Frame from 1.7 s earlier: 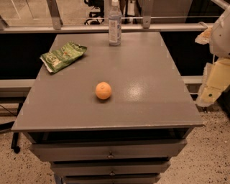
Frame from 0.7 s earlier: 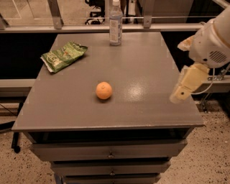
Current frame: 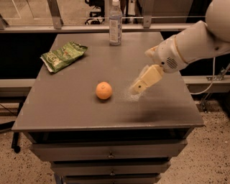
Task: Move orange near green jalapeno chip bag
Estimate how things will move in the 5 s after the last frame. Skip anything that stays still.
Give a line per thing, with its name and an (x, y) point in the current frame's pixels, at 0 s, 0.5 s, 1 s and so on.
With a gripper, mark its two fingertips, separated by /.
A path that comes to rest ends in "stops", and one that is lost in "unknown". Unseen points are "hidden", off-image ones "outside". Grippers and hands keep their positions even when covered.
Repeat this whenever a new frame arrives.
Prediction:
orange: (103, 91) (103, 91) (103, 91) (103, 91) (103, 91) (103, 90) (103, 89) (103, 85) (104, 75) (93, 66) (82, 59)
robot gripper: (131, 92)/(146, 53) (120, 90)/(136, 53) (109, 94)/(126, 57) (100, 101)/(119, 63) (97, 103)/(113, 70) (96, 102)/(108, 76) (97, 97)/(106, 78) (98, 90)/(105, 76) (99, 80)/(105, 66) (88, 72)/(94, 57) (78, 65)/(83, 51)

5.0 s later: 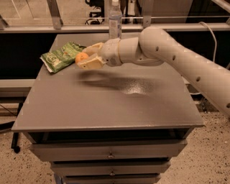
orange: (82, 59) (79, 60) (76, 60) (76, 59) (80, 58) (86, 59) (84, 61) stops
robot gripper: (78, 65)/(83, 51) (75, 64)/(80, 52) (72, 64)/(77, 52) (71, 63)/(77, 51) (72, 68)/(83, 46) (74, 73)/(90, 41) (75, 72)/(91, 39) (75, 72)/(91, 39) (80, 78)/(96, 45) (80, 77)/(94, 49) (79, 71)/(89, 52)

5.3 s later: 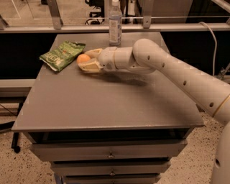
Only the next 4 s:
orange: (84, 61) (80, 57) (76, 57) (74, 57) (75, 57) stops
robot gripper: (79, 65)/(85, 53) (75, 62)/(81, 50) (72, 62)/(77, 49) (69, 62)/(75, 50) (70, 61)/(76, 49) (72, 62)/(79, 46) (71, 70)/(86, 42) (76, 71)/(91, 39) (88, 67)/(105, 32)

